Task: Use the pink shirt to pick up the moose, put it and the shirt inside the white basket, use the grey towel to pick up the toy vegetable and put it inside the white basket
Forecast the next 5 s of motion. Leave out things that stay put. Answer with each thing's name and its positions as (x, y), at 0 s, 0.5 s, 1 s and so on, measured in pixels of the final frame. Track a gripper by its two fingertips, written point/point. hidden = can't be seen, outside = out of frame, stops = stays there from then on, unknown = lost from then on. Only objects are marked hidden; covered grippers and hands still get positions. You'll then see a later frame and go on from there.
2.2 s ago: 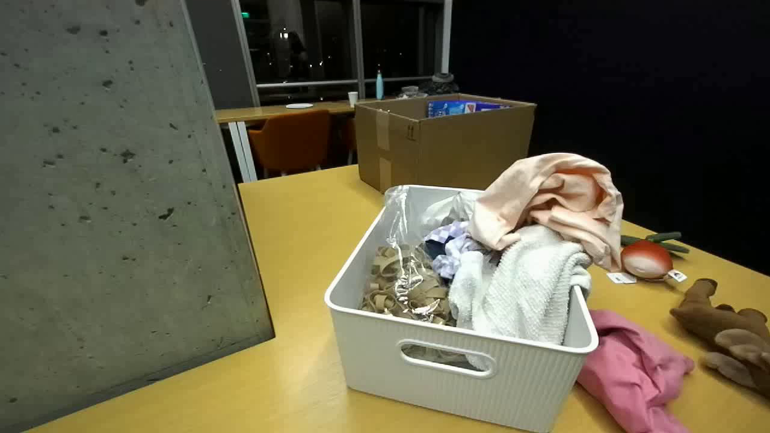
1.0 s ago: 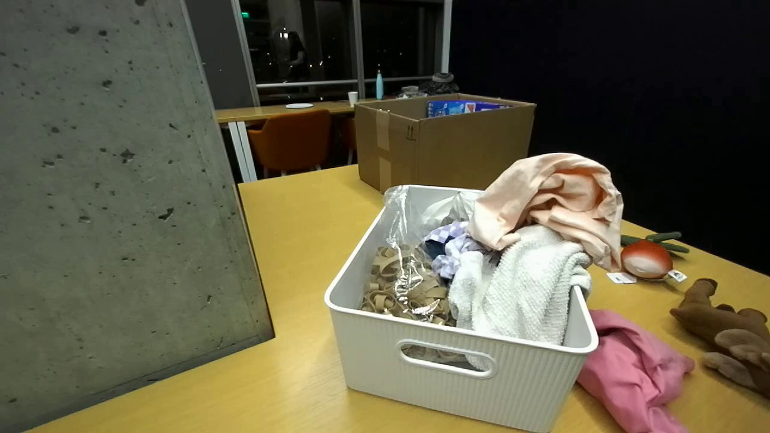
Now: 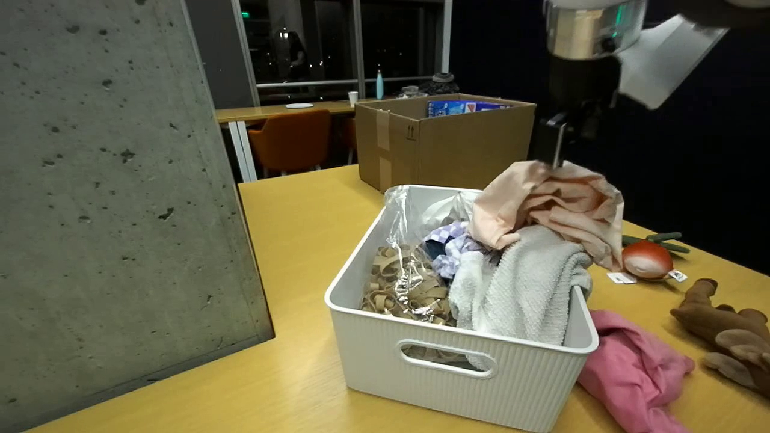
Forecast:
light pink shirt: (551, 210) (554, 220) (559, 222) (585, 222) (667, 233) (688, 263) (705, 297) (722, 326) (732, 341) (729, 349) (729, 349)
gripper: (588, 135)/(555, 170) (540, 185)/(506, 224) (574, 198)/(556, 214) (637, 196)/(635, 197) (769, 148)/(766, 149) outside outside outside outside outside outside

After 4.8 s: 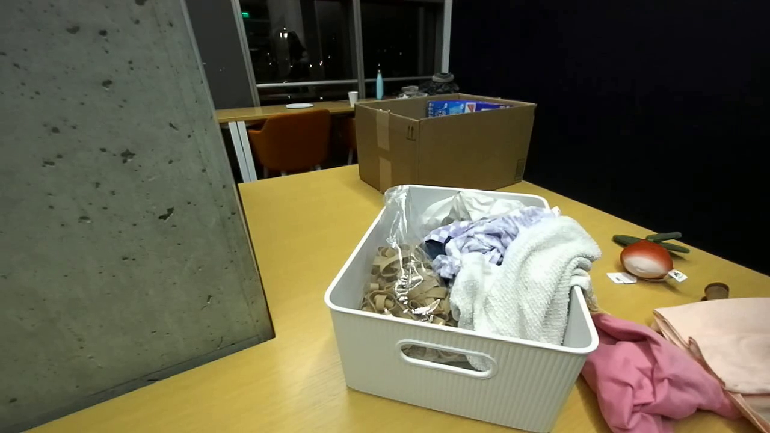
light pink shirt: (729, 349) (729, 349) (729, 349) (729, 350) (730, 353) (732, 352) (736, 340) (747, 261) (728, 197) (701, 140) (674, 82)
brown plush moose: (739, 339) (739, 339) (739, 339) hidden hidden hidden hidden hidden hidden hidden (692, 63)
gripper: outside outside outside/(750, 294) outside/(717, 321) (736, 328)/(693, 333) (717, 329)/(704, 331) (742, 298)/(733, 299) outside/(765, 218) outside (740, 54)/(730, 54) (657, 27)/(648, 27)

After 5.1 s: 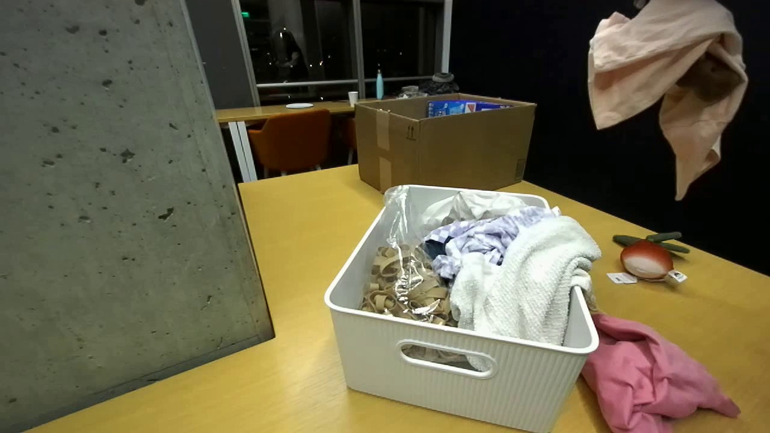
light pink shirt: (670, 75) (587, 85) (510, 106) (488, 162) (487, 199) (481, 208) stops
brown plush moose: (692, 63) (610, 75) (534, 101) (513, 159) (511, 196) (504, 201) (492, 198) stops
gripper: (647, 24)/(639, 24) (567, 25)/(560, 25) (482, 59)/(474, 60) (455, 129)/(448, 131) (458, 173)/(448, 177) (458, 141)/(423, 154) (468, 134)/(417, 150) (501, 146)/(440, 163) (558, 157)/(484, 171) (632, 173)/(550, 176) (729, 220)/(650, 218)

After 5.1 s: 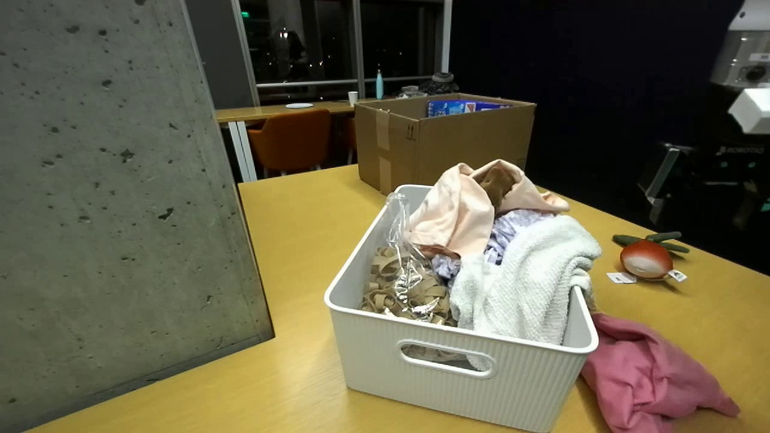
light grey towel: (527, 283) (527, 283) (527, 283) (527, 283) (527, 283) (527, 283) (529, 281) (536, 271) (567, 254) (665, 246) (734, 304)
gripper: (737, 224)/(659, 221) (737, 197)/(666, 195) (674, 178)/(614, 180) (620, 203)/(564, 210) (594, 211)/(540, 220) (570, 226)/(533, 235) (546, 227)/(540, 229) (555, 200)/(550, 202) (618, 157)/(612, 158) (769, 148)/(761, 149) outside

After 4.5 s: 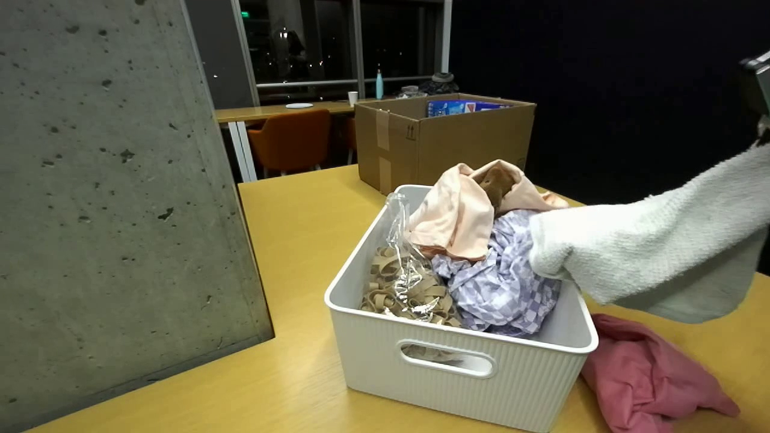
light grey towel: (671, 245) (738, 309) (756, 321) (749, 308) (756, 267) (727, 205) (703, 223) (679, 247) (668, 259) stops
gripper: outside outside outside outside outside (768, 110)/(762, 109) (697, 136)/(675, 136) (729, 152)/(672, 151) (749, 184)/(687, 180) (686, 209)/(634, 206) (683, 246)/(630, 244)

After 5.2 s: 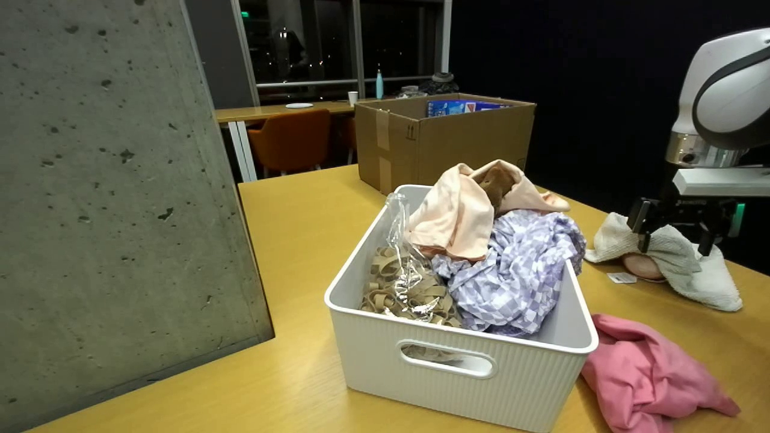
light grey towel: (668, 259) (668, 259) (667, 257) (667, 256) (667, 255) (667, 253) (677, 236) (696, 182) (671, 116) (575, 100) (516, 137)
red plush vegetable with green stalks: (647, 256) (647, 256) (646, 256) (646, 256) (645, 256) (648, 256) (665, 235) (687, 177) (659, 107) (566, 87) (507, 115)
gripper: (700, 252)/(644, 251) (718, 247)/(660, 244) (711, 240)/(655, 237) (707, 253)/(652, 250) (686, 254)/(639, 253) (666, 260)/(647, 260) (675, 243)/(673, 243) (722, 172)/(722, 172) (697, 69)/(697, 69) (573, 68)/(573, 68) (494, 100)/(494, 100)

